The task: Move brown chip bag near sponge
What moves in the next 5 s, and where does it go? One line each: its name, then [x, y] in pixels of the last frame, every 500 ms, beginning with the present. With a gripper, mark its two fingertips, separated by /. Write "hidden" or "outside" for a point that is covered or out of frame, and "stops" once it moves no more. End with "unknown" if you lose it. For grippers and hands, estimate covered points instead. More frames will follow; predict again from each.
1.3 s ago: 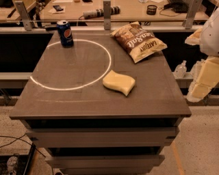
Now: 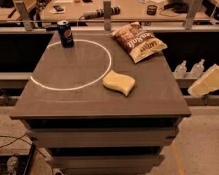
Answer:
robot gripper with yellow fingers: [190, 91]/[194, 93] [198, 77]/[202, 79] [204, 58]/[208, 60] [204, 42]/[208, 45] [193, 42]/[197, 44] [182, 41]/[187, 43] [179, 39]/[183, 41] [179, 36]/[184, 38] [171, 38]/[176, 40] [160, 43]/[165, 45] [151, 49]/[156, 51]

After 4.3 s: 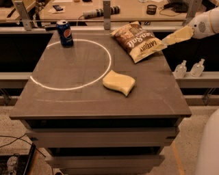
robot gripper with yellow fingers: [163, 41]/[168, 43] [154, 47]/[159, 49] [144, 49]/[150, 52] [141, 50]/[148, 53] [139, 51]/[146, 54] [138, 52]/[145, 56] [138, 53]/[144, 57] [138, 52]/[143, 55] [141, 47]/[144, 51] [146, 43]/[148, 46] [147, 41]/[149, 45]

